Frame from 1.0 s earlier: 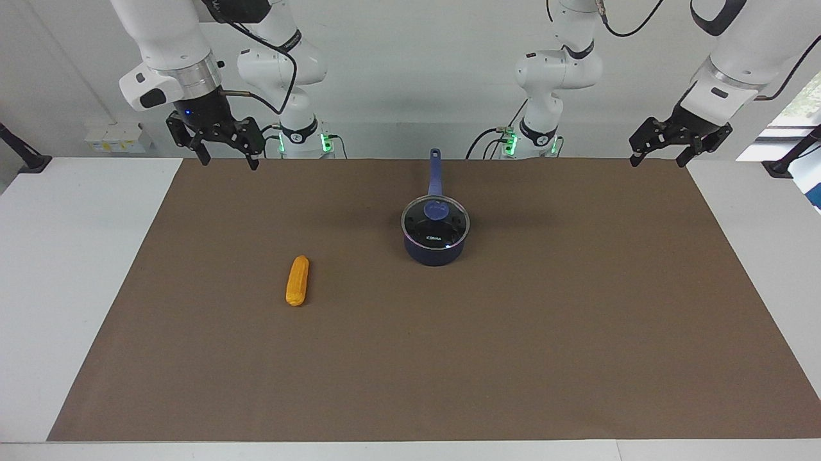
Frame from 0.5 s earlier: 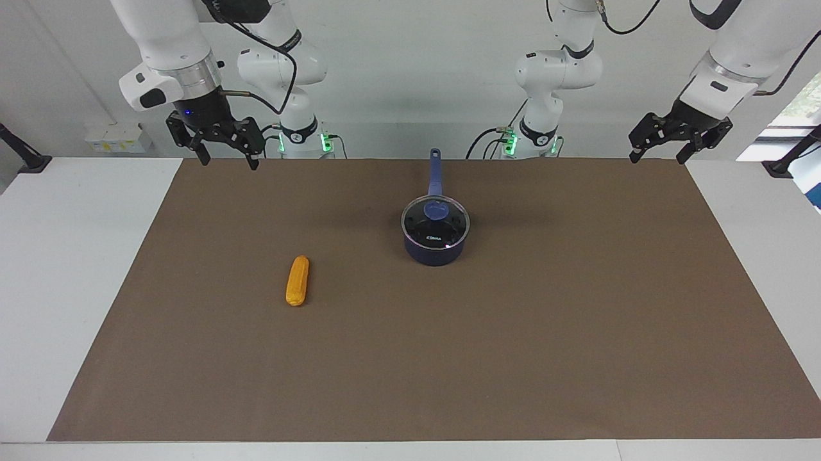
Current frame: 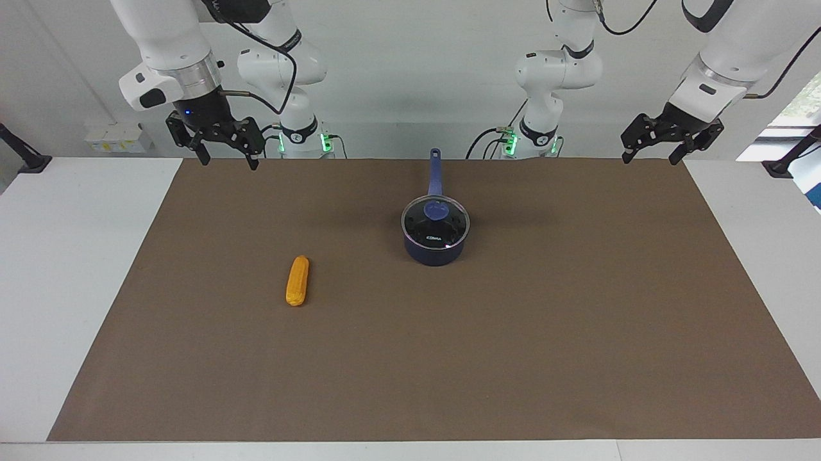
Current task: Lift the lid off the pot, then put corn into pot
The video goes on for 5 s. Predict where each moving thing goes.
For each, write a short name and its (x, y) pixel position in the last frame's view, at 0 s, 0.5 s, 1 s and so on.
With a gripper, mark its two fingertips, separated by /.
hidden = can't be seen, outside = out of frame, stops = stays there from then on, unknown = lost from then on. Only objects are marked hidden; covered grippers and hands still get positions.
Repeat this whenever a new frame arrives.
glass lid with blue knob: (435, 222) (435, 222) (435, 222) (435, 222) (435, 222) (435, 222) (435, 222) (435, 222) (431, 218) (471, 225) (525, 238)
robot's left gripper: (629, 160)/(673, 161) (599, 165)/(643, 169) (557, 169)/(601, 179) (513, 192)/(553, 206) (458, 216)/(494, 230) (420, 215)/(454, 226) (420, 212)/(453, 223) (423, 214)/(447, 221) (418, 209)/(442, 214) (459, 217)/(485, 219) (513, 228)/(540, 232)
robot's right gripper: (208, 162)/(253, 166) (208, 162)/(253, 166) (208, 162)/(253, 166) (208, 162)/(253, 166) (205, 165)/(250, 169) (208, 201)/(253, 206) (235, 262)/(276, 266) (258, 281)/(296, 283) (278, 288)/(314, 289) (288, 292)/(311, 293) (289, 293)/(304, 293)

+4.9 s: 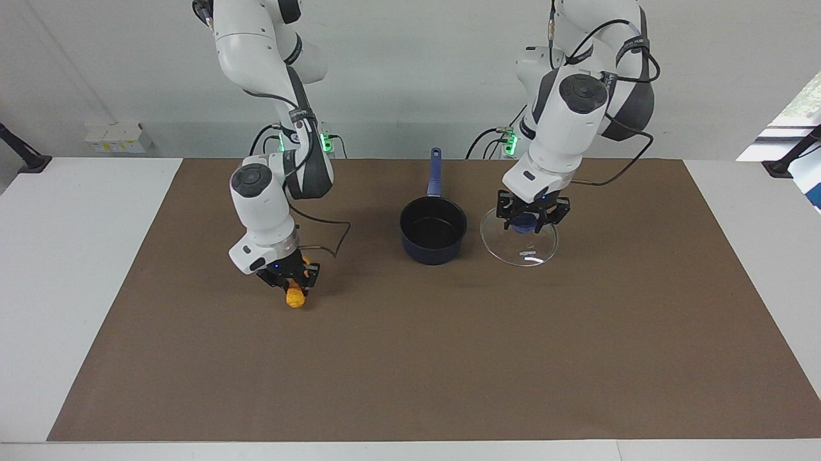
glass lid with blue knob: (520, 237) (561, 244) (592, 252) (601, 258) (594, 259) stops
yellow corn cob: (298, 283) (340, 253) (384, 227) (417, 220) (430, 231) stops
robot's left gripper: (507, 227)/(534, 230) (561, 236)/(588, 241) (588, 245)/(614, 251) (594, 251)/(618, 257) (586, 249)/(619, 257) (599, 256)/(636, 262) (617, 244)/(657, 245) (646, 200)/(689, 199) (642, 169)/(686, 169) stops
robot's right gripper: (290, 294)/(304, 294) (312, 268)/(327, 269) (383, 232)/(398, 233) (412, 226)/(427, 227) (424, 237)/(438, 238) (419, 236)/(442, 238) (417, 234)/(452, 237) (387, 220)/(424, 224) (282, 205)/(322, 211) (220, 165)/(263, 170) (195, 147)/(241, 152)

